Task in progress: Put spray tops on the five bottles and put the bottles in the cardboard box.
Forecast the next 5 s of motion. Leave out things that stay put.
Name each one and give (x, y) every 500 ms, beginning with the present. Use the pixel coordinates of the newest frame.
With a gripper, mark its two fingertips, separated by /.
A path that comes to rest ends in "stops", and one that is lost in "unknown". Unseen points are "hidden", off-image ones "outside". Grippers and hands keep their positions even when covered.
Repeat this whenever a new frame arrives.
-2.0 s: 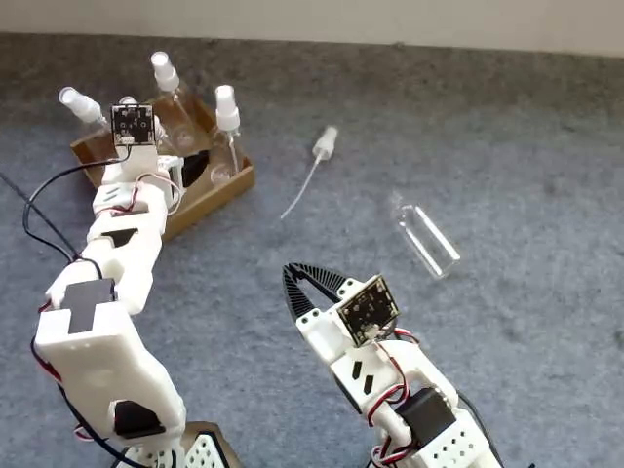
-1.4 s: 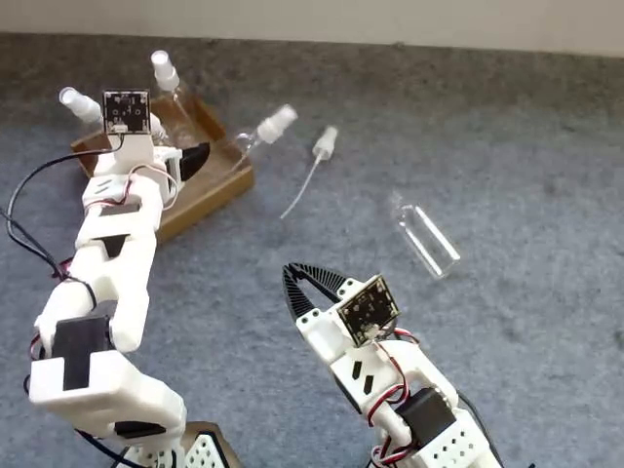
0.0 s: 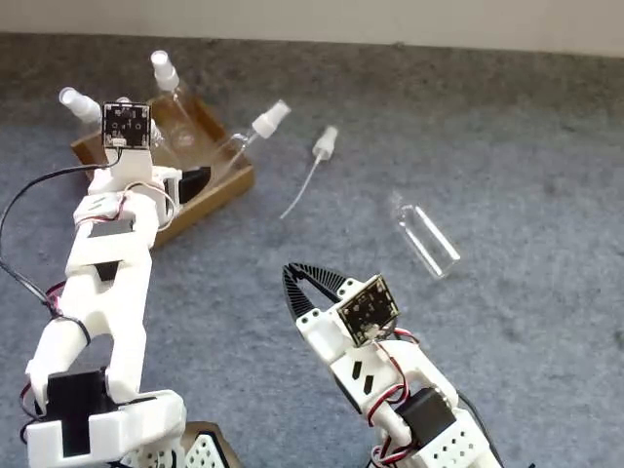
clear plastic bottle: (426, 237) (426, 237) (426, 237) (426, 237) (426, 237) (426, 237) (426, 237) (426, 237) (426, 237) (421, 239) (407, 245)
clear plastic bottle: (221, 164) (219, 160) (214, 165) (210, 168) stops
white spray top with tube: (257, 134) (245, 132) (247, 133) (252, 133) (258, 132) stops
left gripper: (139, 174)/(210, 169) (139, 181)/(211, 179) (139, 186)/(212, 185) (151, 200)/(229, 203) (171, 222)/(256, 230) (221, 232)/(309, 250) (287, 231)/(370, 250) (354, 224)/(426, 228) (388, 226)/(452, 217) (391, 236)/(445, 227) (389, 243)/(432, 239)
right gripper: (286, 266)/(292, 264) (286, 266)/(292, 264) (286, 266)/(292, 264) (347, 255)/(354, 254) (450, 236)/(457, 236) (534, 272)/(540, 275) (554, 312)/(560, 316) (541, 331)/(547, 335) (536, 338)/(542, 342) stops

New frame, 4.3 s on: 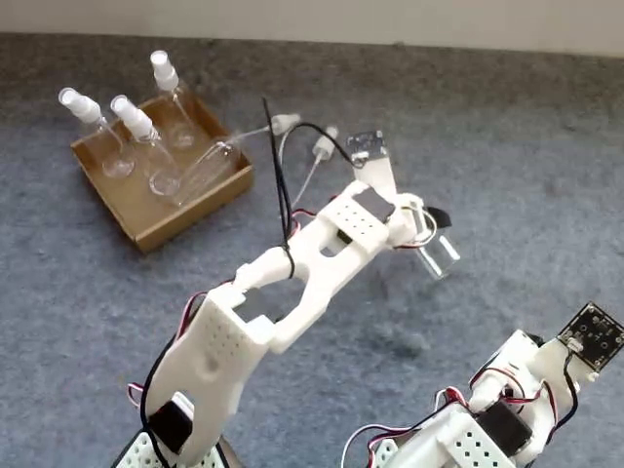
clear plastic bottle: (426, 237) (413, 242) (393, 245) (349, 239) (300, 233) (268, 244) (234, 270) (236, 279) (236, 283) (235, 287) (235, 291)
left gripper: (392, 233)/(450, 222) (390, 240)/(437, 234) (375, 244)/(415, 241) (331, 244)/(370, 247) (282, 239)/(320, 255) (251, 239)/(288, 262) (217, 263)/(250, 290) (224, 273)/(253, 301) (224, 276)/(250, 306) (224, 280)/(247, 312) (224, 283)/(244, 317)
right gripper: (536, 338)/(542, 342) (536, 338)/(542, 342) (536, 338)/(542, 342) (519, 327)/(526, 331) (489, 308)/(496, 310) (479, 303)/(486, 305) stops

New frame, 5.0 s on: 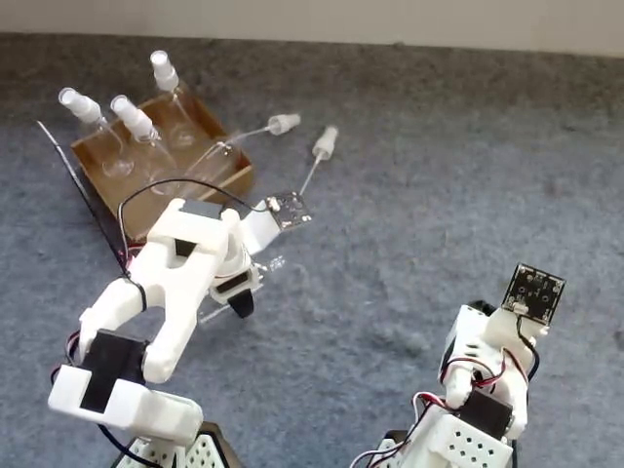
clear plastic bottle: (235, 291) (234, 289) (238, 266) (243, 244) (239, 230) (223, 228) (211, 227) stops
left gripper: (224, 283)/(244, 317) (223, 279)/(243, 312) (219, 256)/(251, 293) (215, 232)/(260, 275) (208, 219)/(261, 257) (195, 222)/(252, 242) (185, 224)/(244, 230) stops
right gripper: (479, 303)/(486, 305) (479, 303)/(486, 305) (477, 306)/(484, 308) (475, 309)/(482, 311) (470, 306)/(477, 307) (461, 293)/(468, 294) (456, 273)/(463, 273) (437, 236)/(446, 235) (418, 198)/(432, 196) (397, 158)/(422, 161) (354, 143)/(380, 150)

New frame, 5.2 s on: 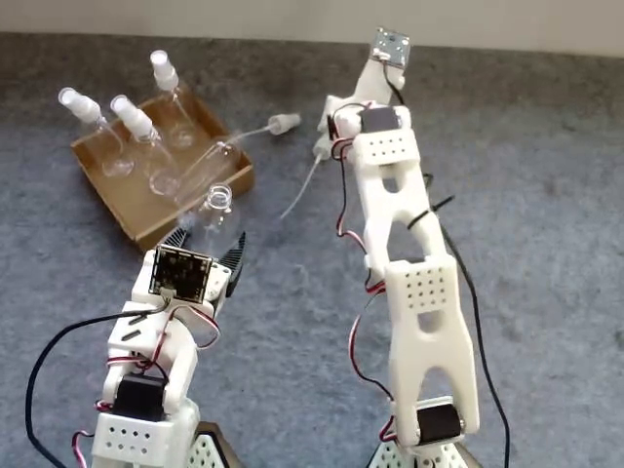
clear plastic bottle: (212, 230) (212, 230) (212, 230) (212, 230) (212, 230) (212, 230) (212, 230) (212, 230) (218, 233) (248, 249) (255, 253)
white spray top with tube: (314, 165) (314, 165) (313, 167) (309, 176) (310, 188) (319, 203) (328, 211) (337, 218) (384, 166) (448, 113) (484, 81)
left gripper: (186, 227)/(245, 233) (186, 227)/(245, 233) (186, 227)/(245, 233) (186, 227)/(245, 233) (186, 227)/(245, 233) (186, 227)/(245, 233) (186, 227)/(245, 233) (186, 227)/(245, 233) (195, 229)/(254, 237) (228, 242)/(284, 257) (236, 245)/(291, 262)
right gripper: (336, 137)/(363, 145) (324, 143)/(347, 151) (323, 151)/(340, 156) (331, 165)/(346, 166) (339, 176)/(354, 177) (347, 182)/(363, 187) (346, 188)/(362, 194) (345, 193)/(361, 200) (390, 130)/(407, 136) (459, 69)/(482, 78) (495, 26)/(533, 40)

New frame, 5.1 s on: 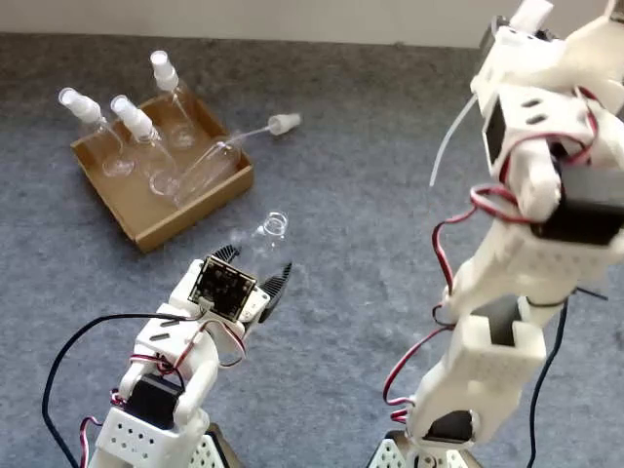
white spray top with tube: (489, 75) (520, 73) (511, 75) (535, 106) (568, 145) (597, 188) (588, 196) (547, 153) (509, 160) (472, 191) (472, 231)
right gripper: (500, 19)/(541, 33) (528, 13)/(577, 24) (518, 14)/(568, 24) (542, 47)/(584, 60) (575, 89)/(606, 106) (606, 135)/(622, 156) (599, 149)/(622, 168) (545, 103)/(603, 117) (498, 107)/(551, 114) (461, 141)/(506, 148) (465, 182)/(511, 186)

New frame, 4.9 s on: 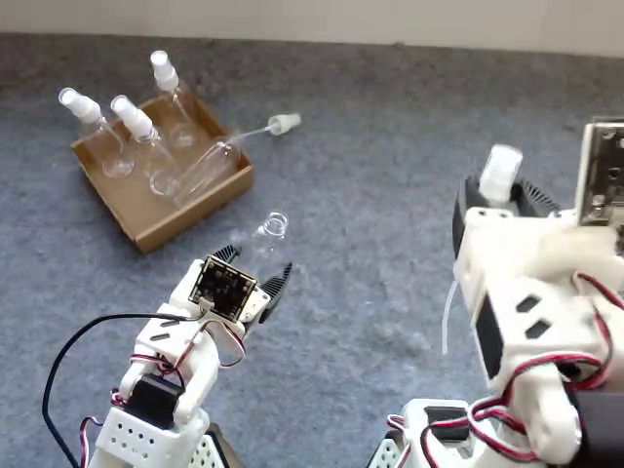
clear plastic bottle: (255, 253) (255, 253) (255, 253) (257, 253) (267, 261) (287, 286) (294, 295) (294, 295) (293, 292) (289, 285) (286, 279)
white spray top with tube: (479, 227) (448, 248) (425, 271) (383, 264) (367, 238) (368, 200) (375, 166) (371, 175) (355, 200) (338, 220) (322, 240)
left gripper: (236, 245)/(291, 262) (236, 245)/(291, 262) (236, 245)/(291, 262) (237, 245)/(292, 263) (248, 252)/(300, 273) (266, 271)/(314, 301) (274, 279)/(320, 312) (274, 279)/(320, 312) (272, 276)/(318, 309) (268, 272)/(315, 303) (265, 267)/(313, 298)
right gripper: (472, 176)/(520, 181) (439, 202)/(477, 203) (417, 232)/(451, 234) (370, 230)/(402, 226) (352, 206)/(384, 201) (360, 165)/(395, 165) (371, 130)/(410, 134) (366, 140)/(404, 143) (348, 173)/(385, 174) (330, 204)/(367, 203) (313, 236)/(349, 231)

